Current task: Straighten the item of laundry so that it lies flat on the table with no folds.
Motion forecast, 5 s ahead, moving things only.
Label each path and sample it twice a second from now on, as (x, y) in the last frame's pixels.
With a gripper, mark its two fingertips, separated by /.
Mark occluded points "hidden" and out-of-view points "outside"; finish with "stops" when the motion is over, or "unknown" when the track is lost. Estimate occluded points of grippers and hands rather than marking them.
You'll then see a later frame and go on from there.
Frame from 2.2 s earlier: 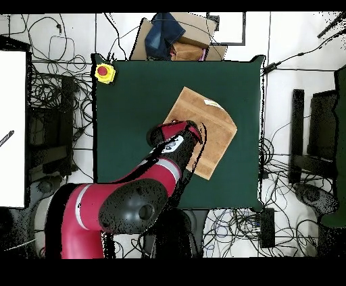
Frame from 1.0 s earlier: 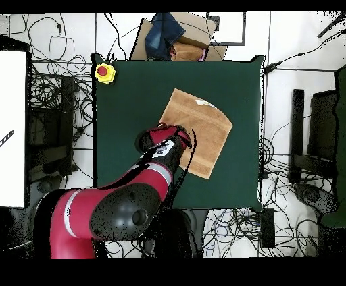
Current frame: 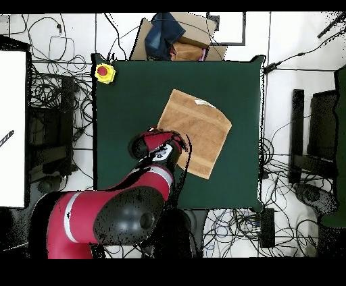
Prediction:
gripper: (162, 129)/(169, 134) (160, 135)/(167, 139) (158, 139)/(165, 144) (158, 140)/(165, 143) (158, 139)/(166, 143) (158, 138)/(165, 142) (153, 128)/(161, 132) (152, 121)/(160, 125) (155, 122)/(162, 126) (156, 125)/(163, 128) (156, 125)/(163, 128)

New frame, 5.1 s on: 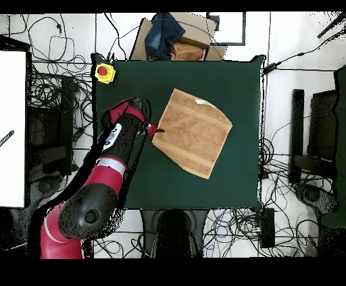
gripper: (156, 125)/(162, 128) (156, 133)/(162, 136) (159, 141)/(165, 144) (159, 140)/(165, 144) (160, 141)/(165, 145) (162, 148)/(167, 151) (162, 149)/(168, 152) (162, 149)/(167, 152) (160, 151)/(166, 155) (156, 156)/(162, 159) (156, 158)/(162, 161)

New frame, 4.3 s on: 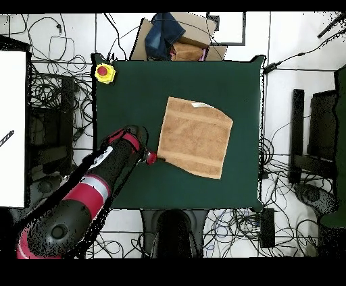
gripper: (158, 154)/(163, 157) (156, 157)/(161, 160) (157, 160)/(162, 163) (156, 164)/(162, 167) (159, 171)/(164, 175) (179, 156)/(185, 161) (207, 135)/(214, 143) (221, 111)/(229, 117) (207, 101)/(216, 107) (197, 98)/(206, 104) (207, 115)/(215, 122)

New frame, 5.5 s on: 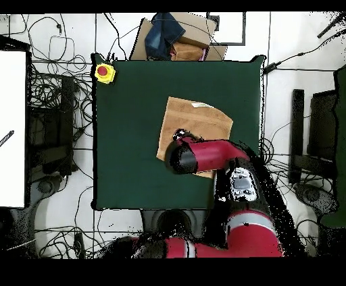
gripper: (190, 130)/(199, 135) (153, 138)/(163, 140) (160, 142)/(169, 144) (172, 144)/(181, 146) (169, 146)/(178, 148) (171, 150)/(180, 152) (175, 151)/(183, 152) (175, 150)/(183, 151) (170, 145)/(179, 147) (166, 140)/(174, 141) (165, 147)/(173, 148)

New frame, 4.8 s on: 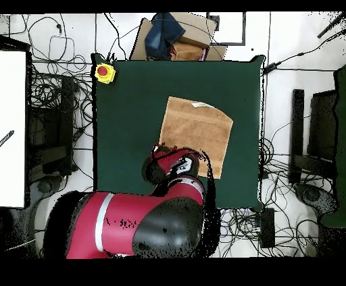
gripper: (165, 143)/(174, 145) (162, 152)/(171, 153) (155, 164)/(164, 164) (163, 169)/(172, 170) (165, 168)/(173, 168) (174, 159)/(183, 160) (184, 152)/(192, 153) (182, 148)/(191, 149) (181, 146)/(189, 147) (180, 144)/(189, 146) (178, 145)/(187, 146)

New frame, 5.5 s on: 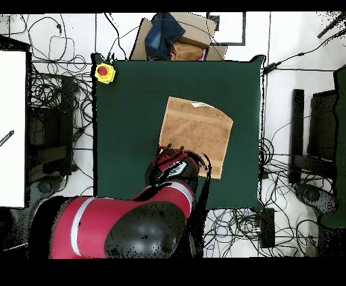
gripper: (171, 144)/(180, 145) (165, 142)/(174, 144) (158, 143)/(166, 145) (152, 146)/(160, 148) (167, 155)/(174, 157) (183, 166)/(188, 169) (183, 159)/(188, 162) (182, 152)/(189, 156) (175, 151)/(182, 154) (166, 149)/(173, 152) (169, 161)/(177, 164)

